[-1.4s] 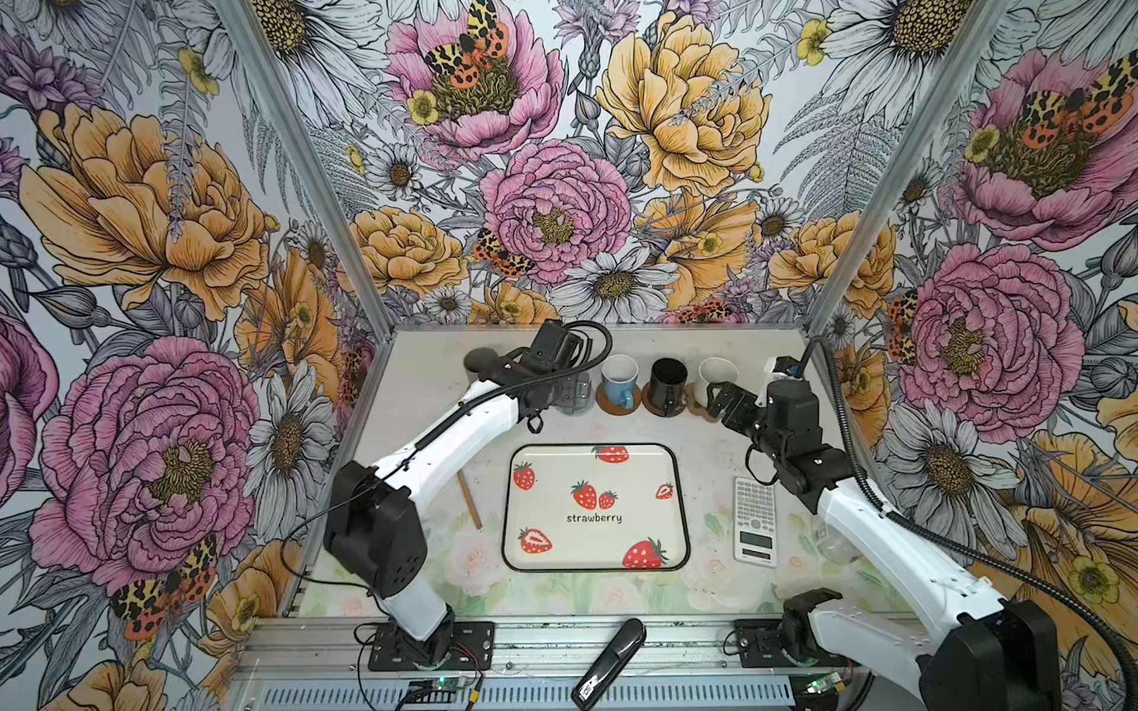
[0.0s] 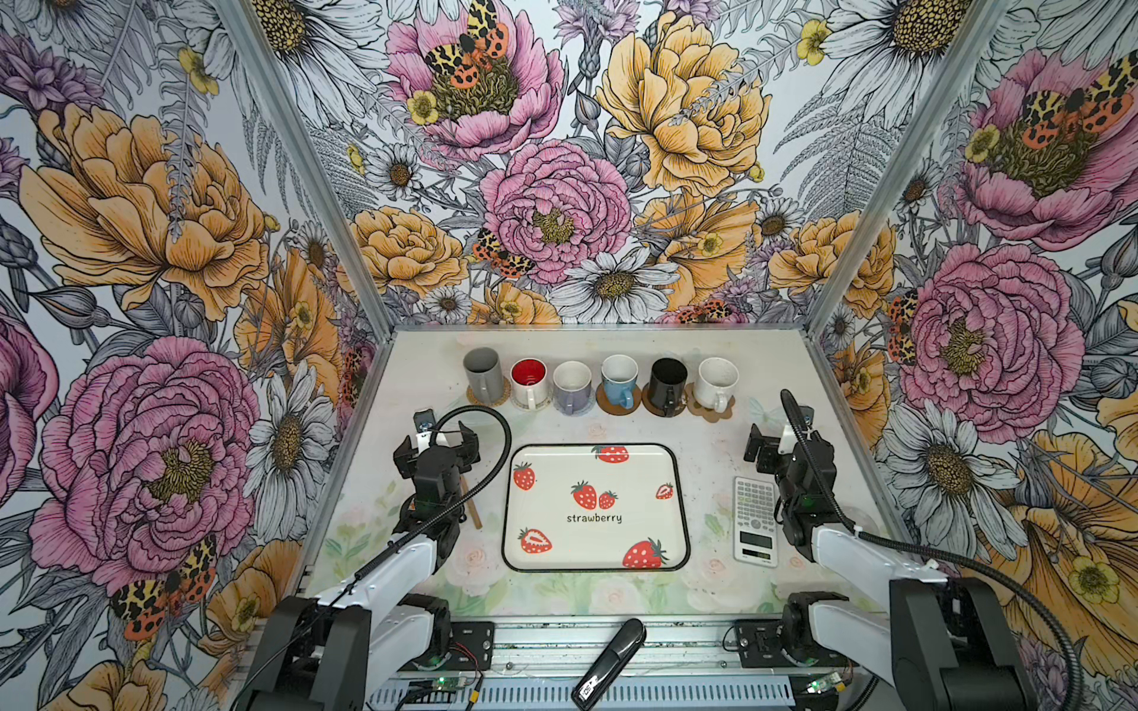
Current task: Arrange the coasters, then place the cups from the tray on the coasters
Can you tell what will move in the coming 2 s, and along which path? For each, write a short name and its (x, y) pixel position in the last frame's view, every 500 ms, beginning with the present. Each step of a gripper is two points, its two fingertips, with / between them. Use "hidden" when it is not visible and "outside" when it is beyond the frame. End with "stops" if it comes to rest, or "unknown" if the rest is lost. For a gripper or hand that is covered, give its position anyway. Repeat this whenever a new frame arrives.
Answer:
robot's left gripper: (412, 437)/(460, 425) (409, 429)/(455, 417) (431, 418)/(474, 414) stops
robot's right gripper: (755, 426)/(803, 433) (754, 417)/(800, 422) (741, 420)/(784, 423) stops

